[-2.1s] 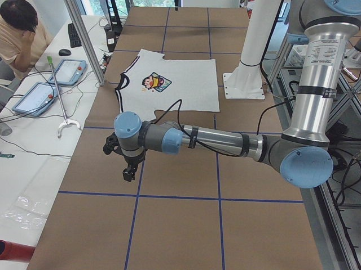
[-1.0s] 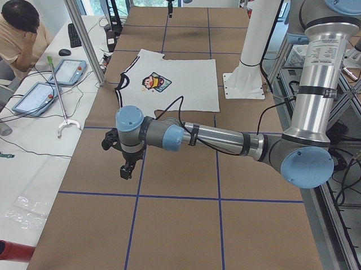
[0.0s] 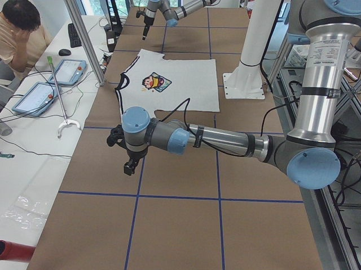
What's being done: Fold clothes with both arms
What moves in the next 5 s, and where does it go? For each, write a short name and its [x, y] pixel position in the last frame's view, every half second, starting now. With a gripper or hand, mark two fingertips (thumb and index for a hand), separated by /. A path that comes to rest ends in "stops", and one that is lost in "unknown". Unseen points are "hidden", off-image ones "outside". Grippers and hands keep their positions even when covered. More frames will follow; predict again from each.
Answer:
hand on the left: [18, 30]/[24, 27] [24, 30]/[26, 25] [26, 27]/[28, 21] [26, 24]/[28, 18] [27, 25]/[30, 20] [30, 36]/[33, 34] [32, 46]/[37, 48] [32, 45]/[37, 47] [33, 45]/[38, 46] [28, 36]/[33, 36] [22, 27]/[27, 24]
hand on the right: outside outside outside outside outside outside [34, 45]/[37, 47] [35, 44]/[38, 47] [35, 44]/[38, 46] [33, 35]/[35, 35] [31, 25]/[30, 22]
robot's left gripper: [132, 172]/[144, 155] [133, 170]/[144, 153] [133, 170]/[144, 153] [133, 169]/[144, 152] [133, 167]/[145, 150] [134, 166]/[145, 150] [137, 162]/[149, 146] [138, 160]/[149, 144] [136, 140]/[144, 124] [133, 122]/[139, 108] [132, 124]/[136, 111]
robot's right gripper: [144, 40]/[146, 37] [143, 48]/[146, 45] [140, 52]/[144, 48] [140, 52]/[142, 49] [142, 50]/[142, 50] [139, 52]/[139, 52] [133, 60]/[133, 60] [133, 66]/[135, 65] [136, 63]/[141, 59] [153, 50]/[157, 47] [163, 41]/[166, 39]

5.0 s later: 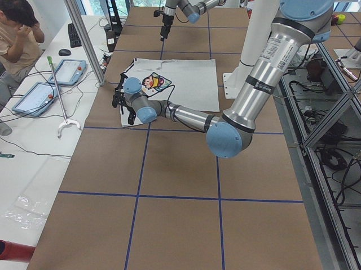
hand on the left: [23, 27]/[27, 24] [21, 26]/[26, 23] [19, 25]/[24, 22] [18, 24]/[23, 21] [17, 23]/[23, 19] [15, 20]/[22, 15] [10, 15]/[18, 9] [7, 10]/[16, 4] [7, 7]/[15, 2] stops
hand on the right: [31, 25]/[30, 22] [32, 24]/[30, 21] [31, 24]/[30, 21] [31, 23]/[29, 20] [30, 22]/[29, 18] [29, 19]/[27, 15] [26, 14]/[24, 9] [24, 9]/[21, 4] [24, 6]/[20, 2] stops
robot's left gripper: [132, 123]/[137, 110] [125, 132]/[129, 120] [123, 129]/[126, 119] [124, 128]/[127, 120] [126, 128]/[128, 121] [126, 117]/[126, 116] [132, 96]/[132, 95] [132, 92]/[132, 91] [133, 89]/[134, 83] [150, 85]/[152, 75] [162, 82]/[163, 71]
robot's right gripper: [162, 42]/[166, 39] [164, 39]/[167, 37] [164, 38]/[167, 36] [164, 38]/[167, 36] [164, 38]/[167, 36] [163, 37]/[166, 35] [163, 37]/[166, 34] [163, 37]/[166, 35] [164, 40]/[168, 38] [175, 48]/[179, 46] [194, 54]/[200, 52]

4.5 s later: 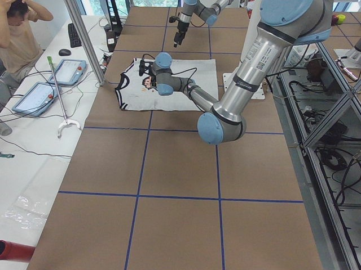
hand on the left: [8, 5]/[15, 1] [8, 5]/[15, 1] [9, 6]/[14, 1] [10, 7]/[14, 2] [8, 8]/[13, 3] [6, 9]/[12, 4] [6, 8]/[8, 3] [14, 27]/[18, 24] [23, 46]/[28, 45] [30, 57]/[36, 58] [30, 39]/[36, 39]
hand on the right: [24, 3]/[19, 1] [24, 4]/[18, 1] [23, 4]/[17, 1] [23, 5]/[16, 2] [24, 8]/[19, 4] [26, 11]/[21, 5] [26, 10]/[21, 4] outside outside outside [34, 38]/[36, 40]
robot's left gripper: [152, 85]/[153, 74] [162, 82]/[163, 71] [163, 82]/[164, 71] [163, 83]/[164, 72] [163, 84]/[164, 73] [163, 84]/[164, 73] [172, 87]/[171, 76] [195, 92]/[193, 82] [213, 103]/[209, 94] [217, 111]/[212, 103] [217, 112]/[213, 104]
robot's right gripper: [176, 48]/[180, 46] [196, 55]/[202, 52] [209, 61]/[215, 57] [211, 61]/[217, 59] [211, 62]/[216, 60] [213, 62]/[214, 61] stops

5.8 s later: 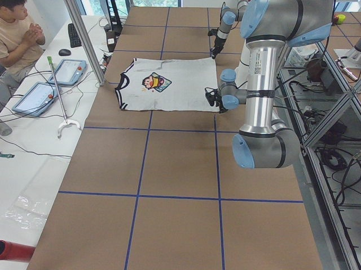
white printed T-shirt: [169, 86] [169, 85] [169, 84] [171, 84] [174, 84] [167, 85] [160, 86] [154, 87] stops
hand on the left: [30, 28]/[36, 26] [28, 29]/[32, 27] [25, 30]/[29, 27] [24, 31]/[27, 28] [22, 31]/[26, 28] [20, 26]/[23, 24] [17, 22]/[21, 19] [15, 19]/[19, 16] stops
hand on the right: [35, 27]/[33, 24] [31, 28]/[28, 25] [28, 28]/[23, 27] [27, 30]/[23, 28] [27, 31]/[25, 29] outside outside outside outside outside outside
robot's left gripper: [220, 113]/[217, 107] [219, 111]/[218, 110] [220, 106]/[219, 105] [227, 98]/[227, 98] [221, 88]/[221, 88] [182, 87]/[182, 87] [155, 91]/[155, 91] [138, 98]/[138, 98] [132, 105]/[132, 105] [131, 107]/[131, 107] [131, 108]/[131, 103]
robot's right gripper: [213, 59]/[214, 59] [213, 59]/[213, 59] [214, 58]/[214, 58] [219, 54]/[219, 54] [212, 46]/[212, 46] [192, 46]/[192, 46] [168, 45]/[168, 45] [154, 51]/[154, 51] [145, 56]/[145, 55] [141, 57]/[141, 57] [140, 58]/[143, 55]

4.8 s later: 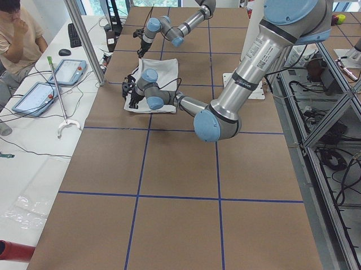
white printed T-shirt: [153, 87] [153, 87] [153, 87] [153, 87] [153, 87] [153, 87] [162, 83] [173, 80] [183, 78] [194, 76] [195, 76]
hand on the left: [14, 20]/[16, 16] [15, 21]/[18, 18] [19, 27]/[23, 25] [30, 44]/[34, 45] [34, 56]/[38, 58] [32, 64]/[37, 67] [32, 66]/[36, 68] [32, 67]/[36, 69] [32, 67]/[36, 69] [32, 67]/[36, 69] [25, 47]/[31, 46]
robot's left gripper: [131, 107]/[131, 106] [130, 107]/[130, 100] [130, 107]/[130, 100] [130, 107]/[130, 100] [130, 106]/[130, 99] [130, 106]/[131, 99] [135, 99]/[135, 92] [158, 85]/[158, 74] [174, 81]/[173, 67] [190, 93]/[186, 81] [197, 102]/[192, 92]
robot's right gripper: [141, 58]/[141, 57] [148, 53]/[154, 50] [165, 53]/[172, 51] [172, 60]/[178, 58] [174, 62]/[178, 60] [175, 60]/[176, 60] [188, 54]/[188, 54] [215, 54]/[216, 54] [231, 51]/[233, 48] [212, 46]/[218, 41] [192, 46]/[198, 42]

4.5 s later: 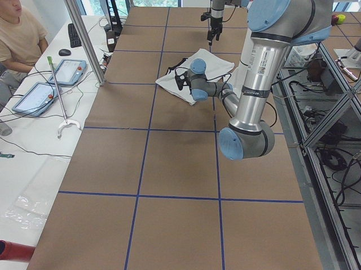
white printed T-shirt: [195, 76] [195, 76] [195, 76] [195, 76] [194, 76] [194, 76] [191, 77] [184, 80] [178, 82] [174, 83] [170, 84]
hand on the left: [32, 67]/[36, 69] [25, 45]/[30, 44] [19, 24]/[24, 20] [22, 24]/[26, 20] [21, 24]/[26, 19] [19, 24]/[25, 19] [19, 24]/[24, 18] stops
robot's left gripper: [191, 94]/[187, 82] [197, 103]/[192, 92] [198, 104]/[193, 96] [196, 104]/[192, 97] [195, 105]/[191, 99] [192, 103]/[192, 102] [182, 101]/[182, 101] [155, 96]/[155, 96] [140, 88]/[140, 88] [134, 90]/[134, 90] [129, 93]/[129, 93]
robot's right gripper: [210, 46]/[216, 41] [192, 46]/[198, 42] [188, 49]/[194, 44] [187, 49]/[194, 45] [187, 50]/[194, 45] [187, 50]/[194, 46] [187, 50]/[194, 46] [187, 50]/[193, 46] [186, 52]/[192, 48] [184, 54]/[191, 50] [186, 56]/[192, 52]

